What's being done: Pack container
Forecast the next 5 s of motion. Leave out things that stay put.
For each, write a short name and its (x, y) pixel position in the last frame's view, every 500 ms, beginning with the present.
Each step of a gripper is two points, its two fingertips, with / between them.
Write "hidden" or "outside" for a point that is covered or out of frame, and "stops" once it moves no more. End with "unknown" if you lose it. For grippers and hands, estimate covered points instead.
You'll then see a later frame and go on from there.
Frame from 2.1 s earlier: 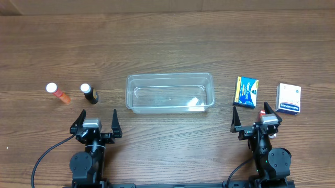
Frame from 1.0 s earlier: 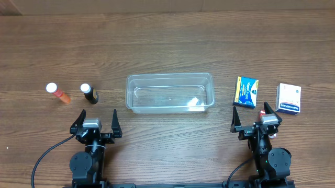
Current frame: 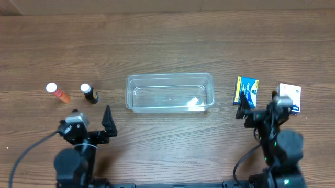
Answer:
dark bottle with white cap: (90, 93) hidden (90, 93) hidden hidden hidden hidden (136, 87) stops
robot's left gripper: (77, 110)/(108, 107) (68, 100)/(102, 94) (53, 94)/(85, 83) (70, 96)/(95, 88) (83, 94)/(89, 92) (90, 87)/(96, 86) (124, 73)/(131, 73) (134, 86)/(140, 86) (133, 90)/(143, 89) (122, 73)/(147, 70) outside/(30, 60)
robot's right gripper: (242, 94)/(274, 93) (231, 76)/(262, 75) (260, 73)/(289, 82) (257, 75)/(284, 84) stops

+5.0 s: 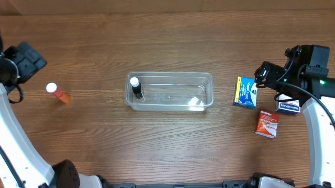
orange tube with white cap: (58, 93) (58, 93) (59, 95) (84, 95) (109, 95) (134, 95) stops
robot's left gripper: outside/(30, 60) (33, 99)/(58, 80) (51, 99)/(59, 93) (49, 86)/(56, 82) (121, 82)/(128, 81) (129, 99)/(135, 98) (130, 95)/(138, 94) (126, 96)/(142, 94) (82, 65)/(115, 57) (65, 70)/(97, 58) (66, 71)/(98, 59)
robot's right gripper: (257, 75)/(284, 83) (257, 75)/(284, 84) (257, 75)/(284, 84) (257, 75)/(284, 84) (257, 75)/(284, 84) (257, 75)/(284, 84) (257, 75)/(284, 84) (257, 75)/(284, 83) (260, 68)/(289, 76) (236, 84)/(261, 90) (233, 93)/(257, 98)

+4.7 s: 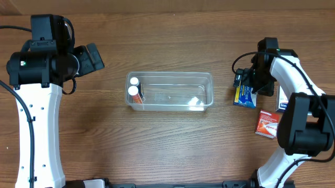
blue and yellow VapoDrops box: (246, 92) (246, 92) (247, 81) (219, 85) (198, 91) (196, 94) stops
white and navy Hansaplast box: (288, 99) (288, 99) (288, 99) (288, 99) (288, 99) (288, 99) (288, 99) (288, 99) (288, 99) (287, 99) (267, 78)
robot's right gripper: (235, 88)/(259, 93) (235, 93)/(255, 97) (238, 89)/(256, 92) (196, 78)/(214, 76) (188, 92)/(206, 91) (187, 87)/(212, 85) (299, 57)/(333, 71) (290, 86)/(320, 97) (280, 95)/(308, 102) (278, 98)/(300, 104) (275, 84)/(294, 89)

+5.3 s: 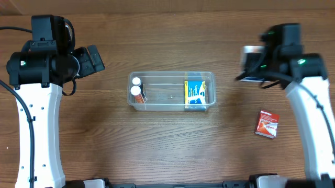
white and navy Hansaplast box: (254, 64) (183, 78) (180, 83) (176, 89) (173, 93) stops
red Panadol box: (267, 124) (267, 124) (267, 124) (267, 124) (267, 124) (267, 124) (267, 124) (267, 124) (266, 123) (254, 111) (218, 74)
robot's right gripper: (243, 67)/(264, 68) (173, 85)/(190, 83) (165, 88)/(185, 88) (180, 84)/(206, 84) (261, 82)/(294, 97) (267, 107)/(296, 122) (256, 114)/(283, 124) (255, 117)/(281, 128) (256, 121)/(275, 129) (259, 117)/(276, 124) (210, 66)/(228, 66)

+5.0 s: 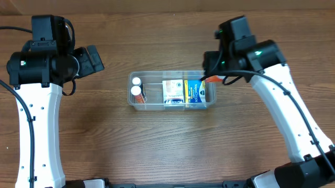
red Panadol box: (216, 72) (205, 83) (203, 86) (202, 89) stops
robot's left gripper: (66, 73)/(98, 61) (66, 73)/(98, 62) (66, 74)/(98, 62) (66, 74)/(98, 62) (67, 74)/(99, 63) (80, 57)/(114, 54) (67, 85)/(106, 84) (68, 137)/(105, 133) (69, 141)/(105, 137) stops
robot's right gripper: (204, 68)/(222, 67) (195, 89)/(211, 89) (192, 87)/(208, 87) (191, 91)/(209, 91) (191, 80)/(216, 79) (219, 49)/(246, 51) (235, 56)/(266, 61) (240, 114)/(270, 119) (240, 116)/(271, 121) (231, 112)/(261, 106) (229, 109)/(260, 101)

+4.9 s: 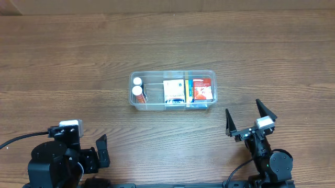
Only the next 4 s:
robot's left gripper: (69, 141)/(105, 137) (69, 141)/(105, 137) (69, 141)/(105, 137) (67, 137)/(104, 133) (84, 113)/(115, 112) (91, 110)/(121, 112) stops

